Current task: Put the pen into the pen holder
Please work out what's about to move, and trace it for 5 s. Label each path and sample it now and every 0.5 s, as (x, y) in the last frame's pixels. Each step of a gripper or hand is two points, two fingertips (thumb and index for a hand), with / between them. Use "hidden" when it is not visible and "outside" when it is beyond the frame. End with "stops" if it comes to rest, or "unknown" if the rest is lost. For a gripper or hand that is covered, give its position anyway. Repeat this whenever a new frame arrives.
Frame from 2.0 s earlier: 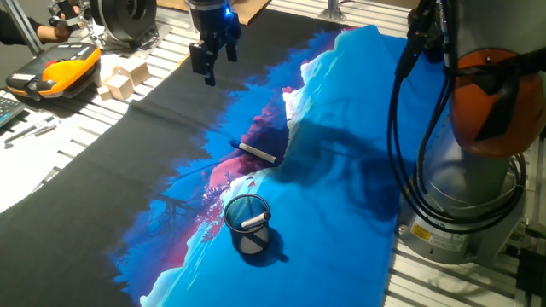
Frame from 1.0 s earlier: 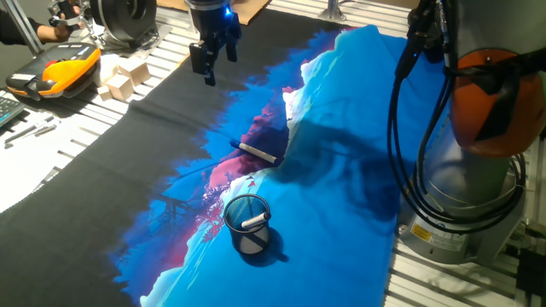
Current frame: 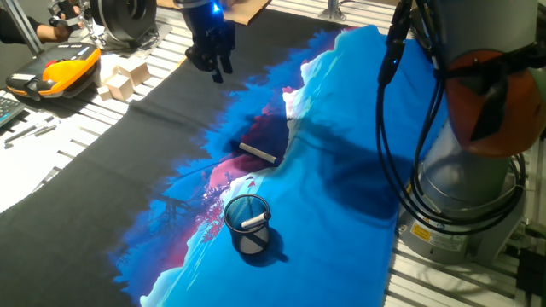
human hand: (70, 26)/(78, 10) (69, 24)/(77, 9) (66, 22)/(75, 7) (56, 15)/(64, 7) outside outside outside (38, 2)/(44, 0) (40, 6)/(47, 4) (43, 11)/(51, 8) (47, 13)/(50, 2)
gripper: (218, 81)/(229, 71) (223, 78)/(225, 76) (224, 77)/(224, 77) (224, 77)/(224, 77) (224, 77)/(224, 77) (224, 77)/(224, 77) (224, 76)/(224, 76) (221, 84)/(228, 78) (222, 106)/(229, 98) (228, 119)/(235, 111) (233, 132)/(239, 124)

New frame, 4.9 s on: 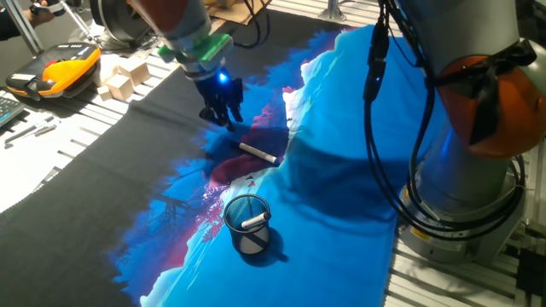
white marker pen with blue cap: (255, 153) (255, 153) (255, 153) (255, 153) (255, 153) (256, 152) (257, 152) (255, 146) (249, 138) (241, 130) (235, 127)
human hand: (46, 12)/(49, 2) (51, 17)/(57, 4) (55, 20)/(63, 6) (57, 21)/(66, 7) (58, 21)/(67, 7) (58, 21)/(67, 7) (58, 21)/(67, 7) (55, 17)/(63, 3) (48, 13)/(56, 4) (41, 9)/(49, 4) (38, 6)/(46, 2)
gripper: (231, 128)/(238, 120) (234, 135)/(240, 127) (237, 144)/(244, 135) (238, 148)/(249, 135) (242, 147)/(248, 140) (242, 149)/(249, 142) (244, 147)/(247, 144) (244, 144)/(247, 141) (240, 134)/(244, 131) (231, 124)/(236, 121) (227, 118)/(232, 116)

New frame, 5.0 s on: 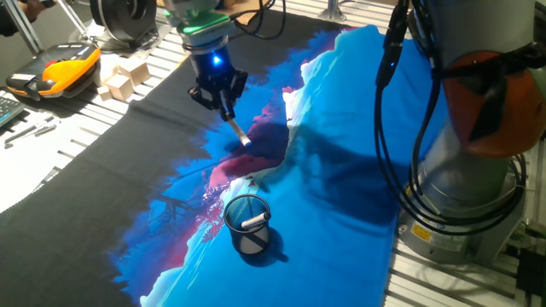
white marker pen with blue cap: (235, 127) (233, 129) (233, 129) (233, 131) (232, 132) (233, 136) (234, 141) (236, 148) (234, 154) (233, 162) (232, 172)
gripper: (226, 118)/(231, 116) (225, 118)/(230, 117) (225, 118)/(230, 116) (225, 118)/(230, 116) (225, 118)/(230, 116) (226, 120)/(232, 118) (227, 124)/(233, 122) (229, 128)/(235, 126) (228, 135)/(234, 133) (226, 140)/(232, 139) (225, 149)/(231, 148)

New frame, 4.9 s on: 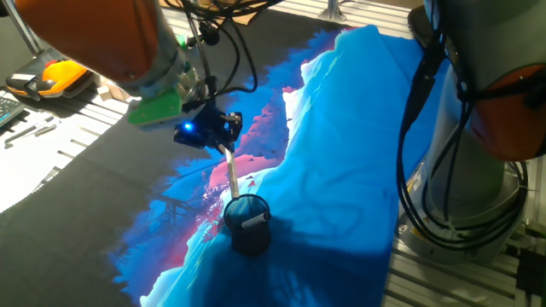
white marker pen with blue cap: (232, 171) (233, 176) (234, 182) (235, 187) (240, 183) (243, 179) stops
gripper: (225, 148)/(230, 147) (225, 153)/(230, 151) (225, 157)/(230, 156) (224, 165)/(229, 163) (226, 174)/(226, 174) (227, 168)/(227, 168) (229, 155)/(233, 154) (227, 154)/(232, 153) (223, 149)/(236, 146) (227, 150)/(239, 147) (234, 155)/(246, 153)

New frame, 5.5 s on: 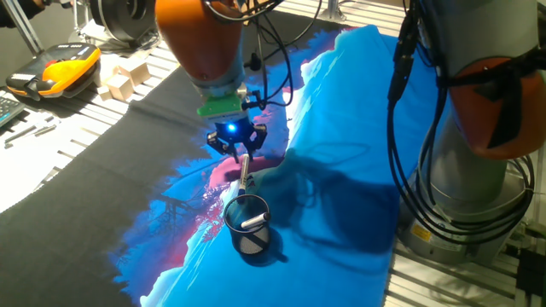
white marker pen with blue cap: (244, 179) (244, 179) (244, 179) (244, 179) (244, 179) (249, 177) (244, 167) (241, 159) (240, 153) stops
gripper: (238, 159)/(250, 157) (239, 162)/(250, 160) (239, 164)/(250, 162) (240, 166)/(252, 165) (241, 167)/(252, 166) (245, 167)/(250, 166) (242, 160)/(248, 159) (235, 149)/(241, 149) (234, 141)/(241, 140) stops

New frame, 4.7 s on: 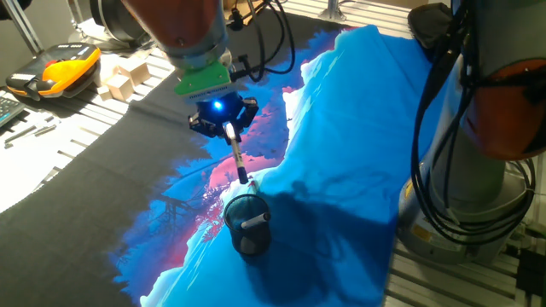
white marker pen with blue cap: (237, 154) (236, 153) (236, 153) (235, 153) (235, 154) (235, 154) (235, 154) (233, 155) (235, 159) (238, 165) (237, 173)
gripper: (231, 140)/(237, 138) (230, 140)/(237, 139) (230, 141)/(237, 139) (230, 141)/(237, 140) (230, 140)/(237, 139) (230, 140)/(237, 140) (230, 140)/(237, 139) (230, 140)/(237, 139) (230, 144)/(237, 142) (232, 146)/(239, 145) (231, 151)/(238, 149)

